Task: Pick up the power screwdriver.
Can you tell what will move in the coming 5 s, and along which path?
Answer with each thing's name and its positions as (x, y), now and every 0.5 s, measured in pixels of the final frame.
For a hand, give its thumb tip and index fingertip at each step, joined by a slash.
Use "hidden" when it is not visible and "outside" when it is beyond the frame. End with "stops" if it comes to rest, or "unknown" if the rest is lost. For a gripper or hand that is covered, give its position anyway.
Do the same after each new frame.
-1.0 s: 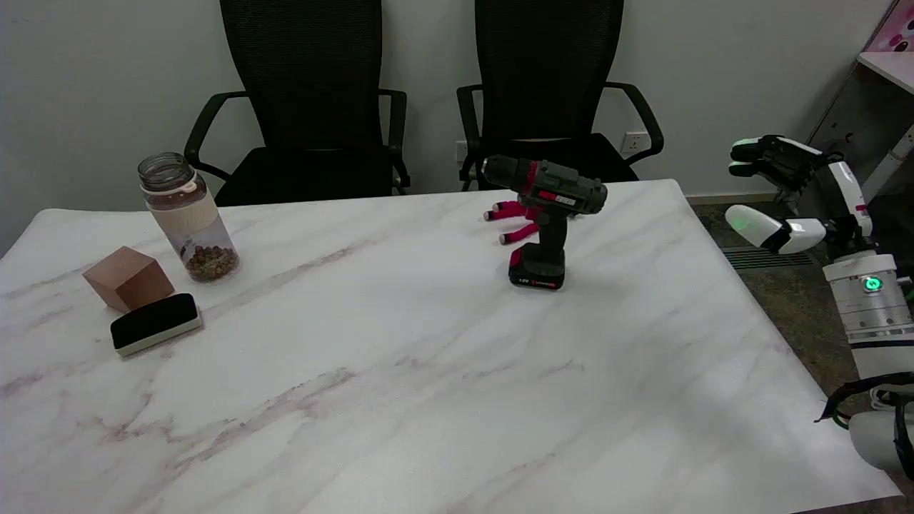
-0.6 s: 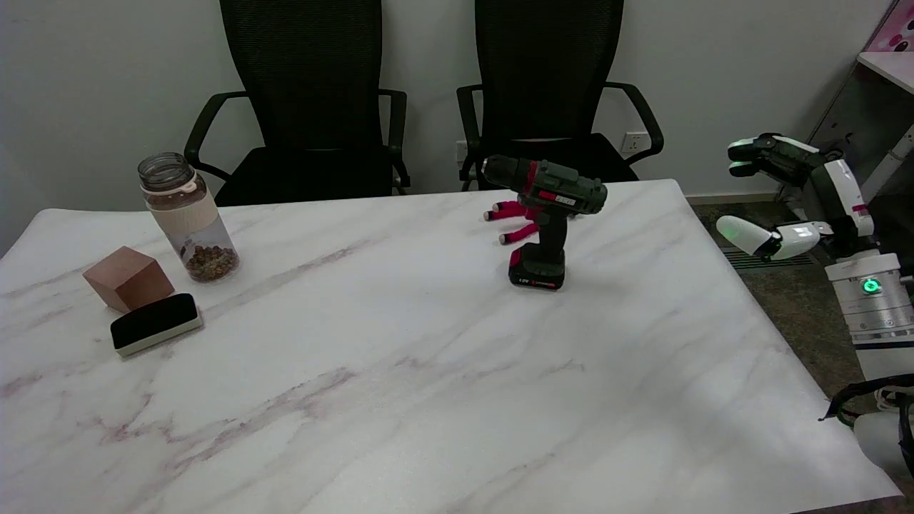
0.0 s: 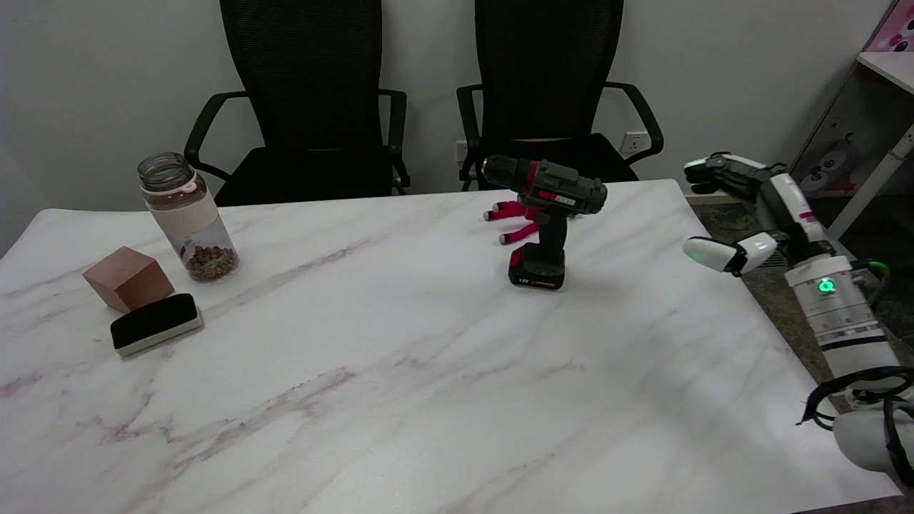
five-fingered robot hand: (685, 247)/(685, 168) (633, 260)/(627, 189) (591, 262)/(580, 207) (570, 256)/(559, 212) (559, 249)/(546, 212) (547, 241)/(534, 211) (537, 234)/(526, 211) (528, 227)/(521, 210) (524, 224)/(520, 208) (519, 221)/(518, 207) (508, 214)/(509, 199)

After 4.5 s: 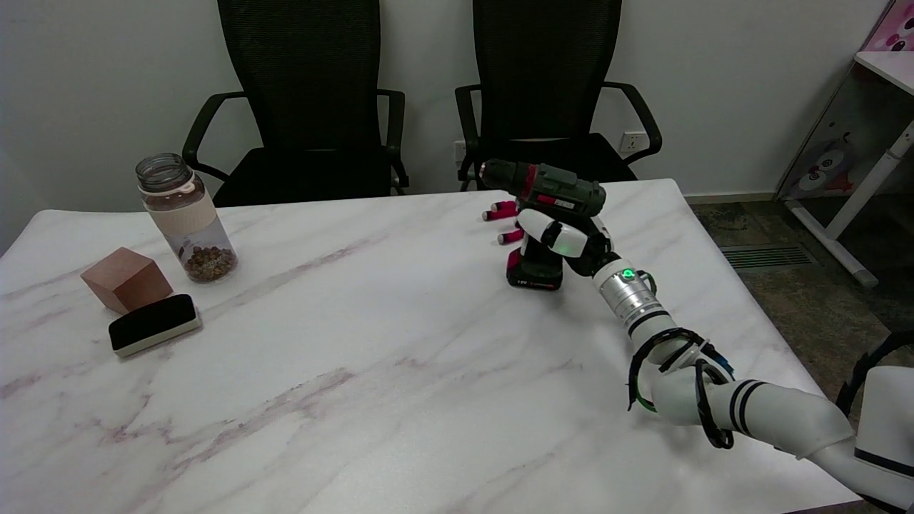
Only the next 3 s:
green and black power screwdriver: (543, 221) (534, 214) (526, 207) (504, 180) (484, 147) (474, 131) (473, 131)
five-fingered robot hand: (520, 221)/(518, 207) (509, 215)/(510, 200) (498, 208)/(501, 193) (476, 184)/(478, 164) (454, 153)/(458, 133) (443, 138)/(447, 119) (443, 140)/(451, 121)

